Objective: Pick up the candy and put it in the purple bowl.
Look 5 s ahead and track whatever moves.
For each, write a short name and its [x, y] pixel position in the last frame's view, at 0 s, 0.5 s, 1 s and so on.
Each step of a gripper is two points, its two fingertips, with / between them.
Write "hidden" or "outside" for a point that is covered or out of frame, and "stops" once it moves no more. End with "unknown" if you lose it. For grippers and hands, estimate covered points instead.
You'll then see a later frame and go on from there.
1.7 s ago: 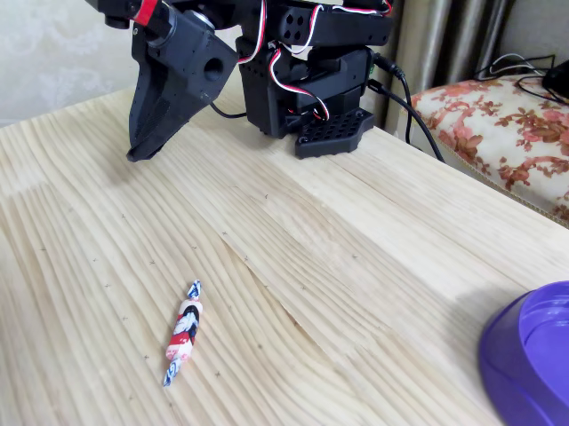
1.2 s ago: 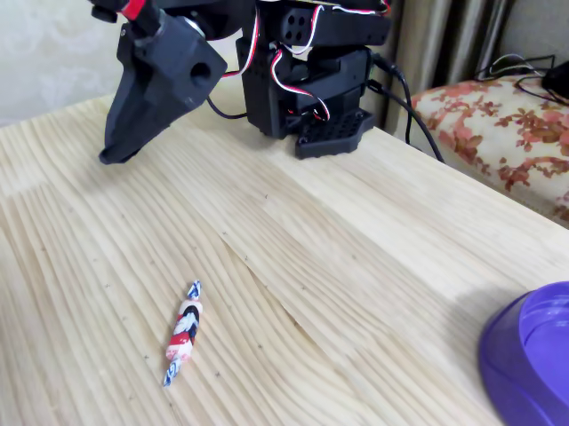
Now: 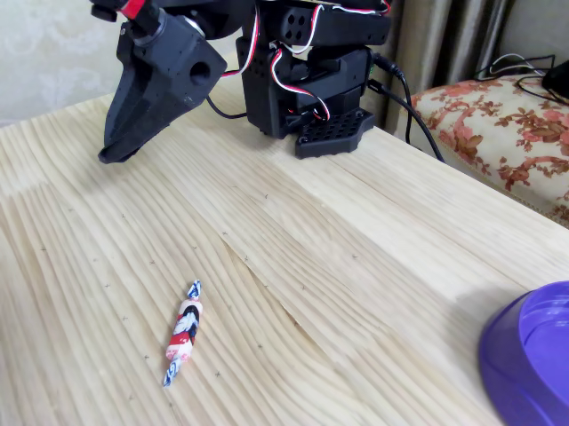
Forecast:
black robot gripper: [107, 162]/[100, 158] [105, 159]/[98, 155] [103, 156]/[97, 152] [101, 154]/[95, 149] [101, 164]/[97, 157] [118, 197]/[115, 187] [161, 264]/[156, 251] [194, 300]/[174, 285] [212, 290]/[154, 273] [224, 298]/[143, 280] [228, 330]/[146, 313]

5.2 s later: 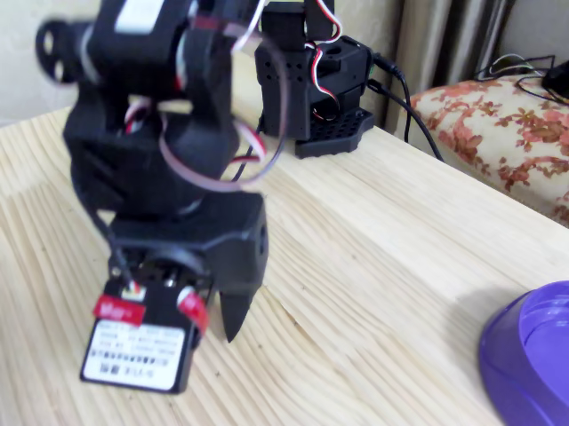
wrapped candy: hidden [184, 331] [186, 334] [179, 320] [131, 236] [83, 153] hidden hidden hidden hidden hidden
black robot gripper: [229, 343]/[147, 327] [222, 348]/[149, 332] [215, 352]/[160, 338] [201, 339]/[165, 327] [152, 259]/[117, 245] [103, 179]/[69, 162] outside outside outside outside outside

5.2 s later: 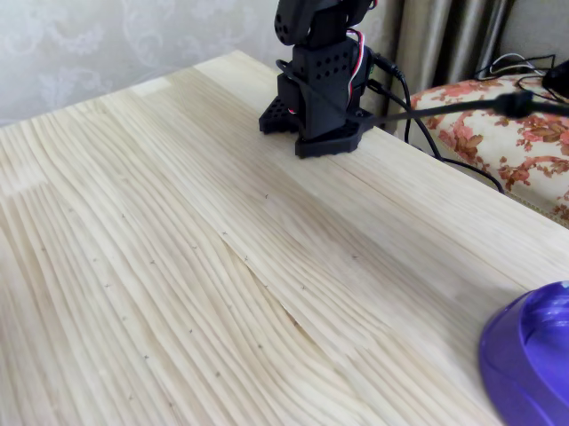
black robot gripper: outside outside outside outside outside outside [87, 98]/[79, 91] [100, 121]/[93, 115] [114, 145]/[107, 140] stops

